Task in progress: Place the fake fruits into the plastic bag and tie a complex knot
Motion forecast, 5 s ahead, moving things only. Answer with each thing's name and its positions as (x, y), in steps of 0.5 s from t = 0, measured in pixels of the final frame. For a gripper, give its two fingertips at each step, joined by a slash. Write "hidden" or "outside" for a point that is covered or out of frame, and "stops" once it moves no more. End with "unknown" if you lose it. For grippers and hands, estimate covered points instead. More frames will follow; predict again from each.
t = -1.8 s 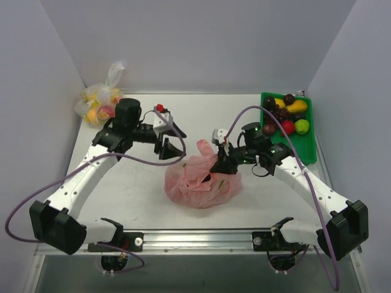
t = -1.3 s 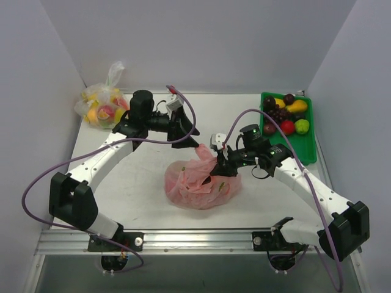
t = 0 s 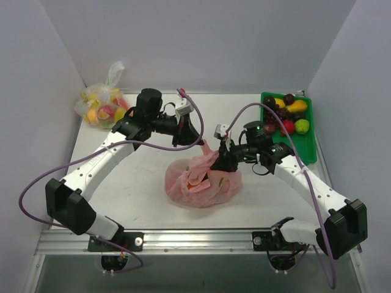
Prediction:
pink plastic bag of fruit: (203, 182) (203, 183) (205, 184) (207, 182) (209, 180) (216, 182) (216, 182) (217, 182) (213, 179) (205, 174) (204, 177)
robot's left gripper: (204, 141)/(204, 141) (207, 169)/(207, 169) (208, 188)/(208, 188) (200, 174)/(200, 174) (205, 174)/(205, 174) (209, 172)/(209, 172) (208, 175)/(208, 175) (210, 179)/(210, 179) (222, 162)/(222, 162) (212, 166)/(212, 166) (209, 169)/(209, 169)
robot's right gripper: (211, 168)/(211, 167) (208, 170)/(208, 170) (209, 171)/(210, 171) (210, 172)/(211, 172) (210, 160)/(211, 161) (211, 176)/(215, 176) (237, 158)/(238, 157) (220, 178)/(222, 177) (207, 172)/(215, 168) (207, 168)/(214, 161) (222, 152)/(225, 151)

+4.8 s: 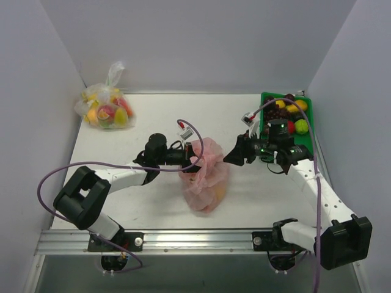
pink plastic bag of fruit: (205, 176) (203, 178) (201, 179) (200, 179) (206, 182) (209, 184) (209, 185) (207, 187) (205, 186) (200, 185) (200, 186)
robot's left gripper: (210, 168)/(210, 168) (209, 168)/(209, 168) (209, 160)/(209, 160) (213, 159)/(213, 159) (210, 169)/(210, 169) (212, 172)/(212, 172) (214, 172)/(214, 172) (220, 170)/(220, 170) (219, 164)/(219, 164) (217, 164)/(217, 164) (216, 170)/(216, 170)
robot's right gripper: (223, 159)/(228, 155) (210, 156)/(214, 154) (204, 166)/(211, 162) (202, 164)/(207, 161) (213, 161)/(217, 158) (218, 162)/(221, 159) (221, 165)/(222, 164) (206, 166)/(212, 163) (204, 165)/(209, 163) (198, 159)/(202, 158) (210, 162)/(218, 155)

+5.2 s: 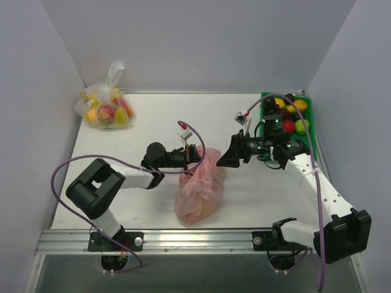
pink plastic bag of fruit: (200, 187) (201, 188) (203, 189) (205, 189) (206, 189) (207, 189) stops
robot's left gripper: (216, 171)/(216, 171) (217, 172)/(217, 172) (220, 175)/(220, 175) (218, 170)/(218, 170) (224, 180)/(224, 180) (228, 174)/(228, 174) (228, 174)/(228, 174) (228, 176)/(228, 176) stops
robot's right gripper: (217, 163)/(223, 158) (217, 166)/(218, 166) (209, 158)/(210, 158) (221, 167)/(224, 164) (216, 174)/(220, 172) (215, 173)/(218, 172) (224, 177)/(229, 172) (229, 177)/(232, 175) (224, 176)/(227, 173) (222, 176)/(223, 174) (221, 176)/(222, 174)

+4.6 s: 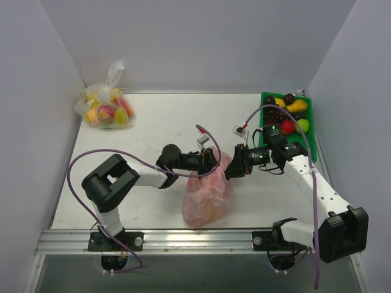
robot's left gripper: (230, 178)/(229, 179) (228, 175)/(227, 179) (228, 175)/(226, 180) (230, 175)/(229, 181) (226, 179)/(225, 182) (226, 180)/(225, 182) (228, 181)/(227, 182) (229, 181)/(228, 183) (218, 176)/(216, 181) (189, 165)/(190, 175) (197, 173)/(199, 185)
robot's right gripper: (222, 176)/(223, 174) (221, 176)/(222, 174) (220, 178)/(222, 174) (225, 179)/(228, 174) (232, 176)/(234, 174) (231, 180)/(234, 177) (228, 183)/(230, 179) (227, 183)/(227, 182) (228, 179)/(228, 179) stops

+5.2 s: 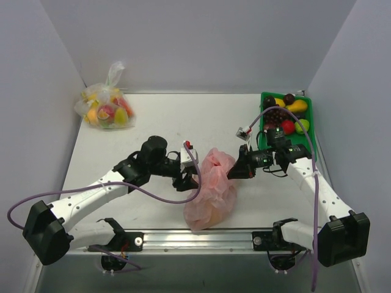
pink plastic bag of fruit: (211, 190) (211, 190) (212, 188) (212, 186) (211, 184) (210, 183) (210, 185) (210, 185) (211, 182) (208, 181) (206, 182)
robot's left gripper: (200, 173)/(201, 186) (207, 174)/(208, 188) (201, 178)/(201, 178) (189, 180)/(189, 180) (183, 174)/(183, 174) (186, 174)/(186, 174) (187, 174)/(187, 174) (187, 174)/(187, 174) (184, 179)/(184, 179) (170, 170)/(170, 170) (163, 171)/(163, 171)
robot's right gripper: (226, 177)/(226, 176) (225, 176)/(226, 175) (230, 167)/(231, 166) (236, 164)/(237, 163) (236, 163)/(236, 162) (231, 162)/(232, 159) (229, 164)/(232, 159) (230, 167)/(230, 166) (239, 157)/(240, 156) (248, 163)/(249, 162) (248, 178)/(248, 177)

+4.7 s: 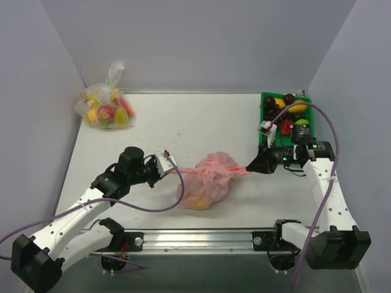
pink plastic bag of fruit: (206, 181) (206, 182) (205, 174) (189, 180) (185, 181) (185, 181) (185, 181) (186, 181) (187, 181) (189, 180) (190, 177)
robot's left gripper: (168, 172)/(168, 172) (162, 168)/(162, 168) (157, 160)/(157, 160) (138, 173)/(138, 173) (141, 161)/(154, 176) (135, 157)/(150, 168) (131, 163)/(146, 172) (135, 169)/(149, 175) (139, 171)/(150, 170) (143, 172)/(147, 171) (155, 177)/(157, 177)
robot's right gripper: (247, 168)/(248, 168) (251, 173)/(252, 172) (255, 166)/(256, 165) (265, 173)/(271, 168) (230, 163)/(242, 155) (218, 170)/(227, 162) (214, 171)/(221, 164) (218, 169)/(219, 168) (219, 172)/(219, 171) (222, 168)/(222, 168) (222, 169)/(223, 168)

